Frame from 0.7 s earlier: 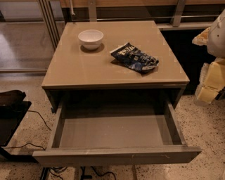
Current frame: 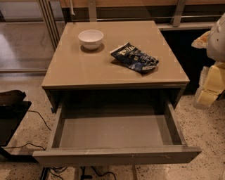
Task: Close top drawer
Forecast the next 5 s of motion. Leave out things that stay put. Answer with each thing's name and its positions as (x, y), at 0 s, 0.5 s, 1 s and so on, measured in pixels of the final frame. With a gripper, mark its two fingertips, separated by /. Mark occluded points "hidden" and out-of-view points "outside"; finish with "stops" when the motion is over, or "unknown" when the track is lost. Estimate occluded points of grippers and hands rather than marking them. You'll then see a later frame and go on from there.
grey top drawer: (116, 127) (116, 127) (116, 127) (116, 127) (116, 127) (116, 127) (116, 127) (116, 127) (116, 127) (116, 127) (116, 119)
robot gripper with yellow fingers: (192, 45)/(198, 107) (188, 67)/(190, 122) (180, 102)/(180, 132) (177, 115)/(178, 125) (171, 129)/(171, 133) (162, 145)/(163, 148) (154, 160)/(154, 163) (151, 162)/(151, 166) (150, 162)/(150, 166) (150, 159)/(149, 170) (150, 144)/(145, 169)

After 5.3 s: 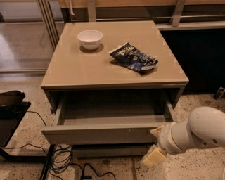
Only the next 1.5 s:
grey top drawer: (115, 112) (114, 102) (114, 100) (114, 99)
robot gripper with yellow fingers: (150, 131)/(143, 163) (149, 118)/(145, 129) (151, 114)/(147, 123) (152, 112)/(146, 126)

